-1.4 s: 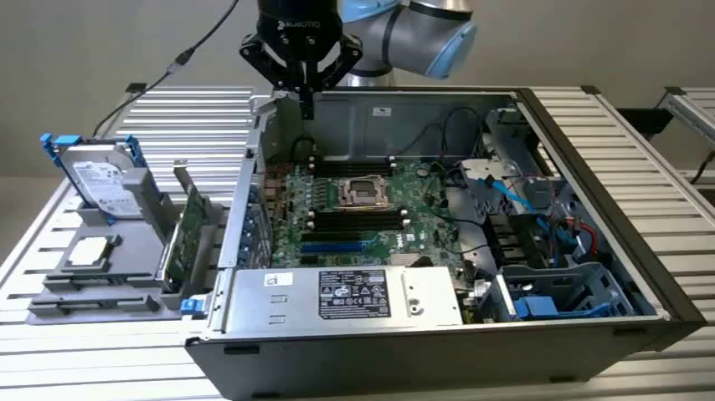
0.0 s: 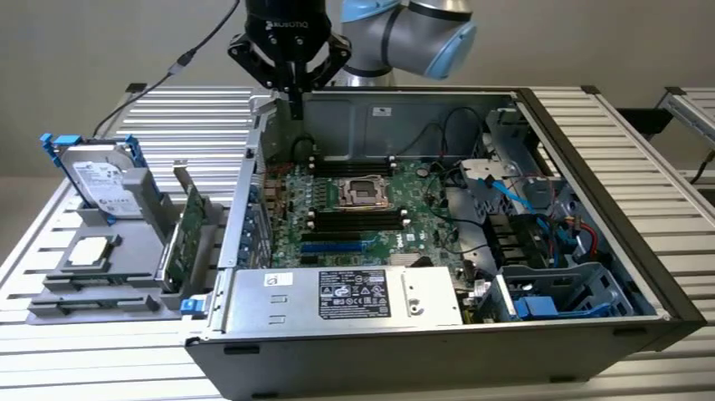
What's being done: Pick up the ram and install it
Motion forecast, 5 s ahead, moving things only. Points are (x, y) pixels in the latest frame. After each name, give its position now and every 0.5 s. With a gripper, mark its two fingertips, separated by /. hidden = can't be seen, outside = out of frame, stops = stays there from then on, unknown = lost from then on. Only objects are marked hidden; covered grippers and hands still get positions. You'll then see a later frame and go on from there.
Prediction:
gripper: (298, 116)/(297, 116) (278, 117)/(277, 117) (258, 121)/(258, 121) (240, 125)/(239, 125) (220, 129)/(220, 129) (200, 136)/(200, 136) (180, 143)/(179, 143) (159, 151)/(158, 151) (138, 159)/(138, 159) (120, 170)/(120, 170) (109, 182)/(108, 182)

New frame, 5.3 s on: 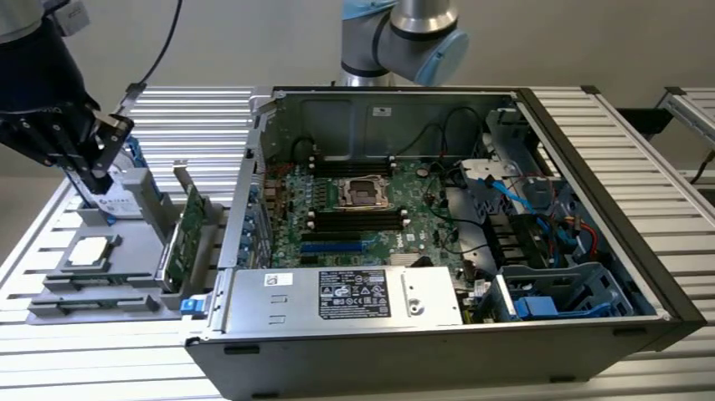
gripper: (102, 190)/(102, 190) (94, 200)/(94, 200) (91, 205)/(90, 204) (89, 206)/(89, 206) (87, 208)/(86, 208) (85, 210)/(85, 210) (84, 212)/(83, 212) stops

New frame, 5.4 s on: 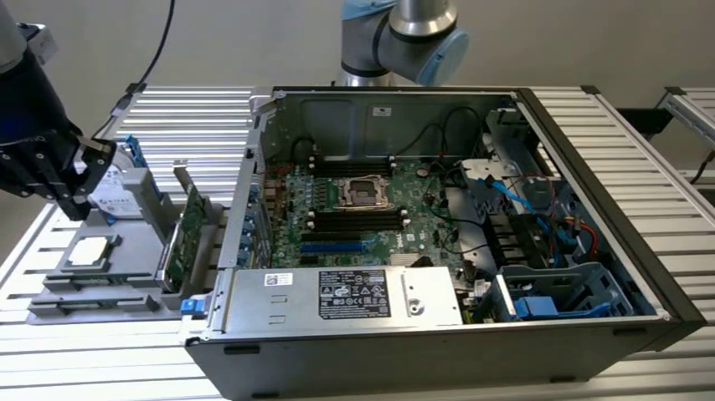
gripper: (81, 216)/(81, 216) (82, 218)/(81, 218) (82, 220)/(81, 221) (83, 222)/(82, 223) (83, 224)/(82, 225) (84, 226)/(83, 227) (85, 228)/(84, 229) (85, 230)/(85, 230) stops

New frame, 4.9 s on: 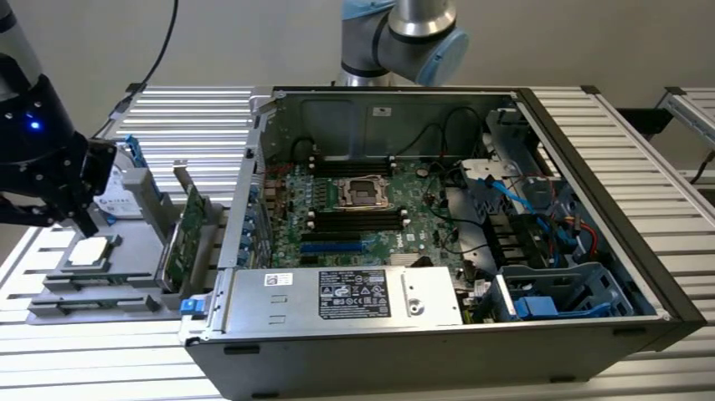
gripper: (87, 234)/(87, 235) (88, 235)/(87, 235) (88, 236)/(88, 236) (89, 237)/(89, 237) (89, 237)/(89, 237) (90, 237)/(90, 238) (85, 238)/(85, 239) (76, 239)/(76, 239) (66, 240)/(65, 240) (68, 235)/(61, 245) (68, 240)/(56, 258)

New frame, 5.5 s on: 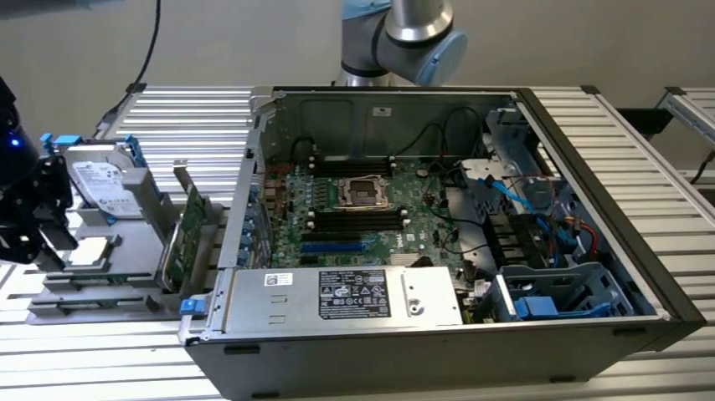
gripper: (67, 252)/(55, 271) (71, 259)/(59, 278) (75, 263)/(64, 283) (79, 269)/(68, 288) (83, 273)/(72, 293) (87, 278)/(76, 297) (90, 282)/(80, 301) (94, 286)/(84, 305) (97, 289)/(88, 308) (101, 293)/(92, 311) (102, 295)/(94, 314)

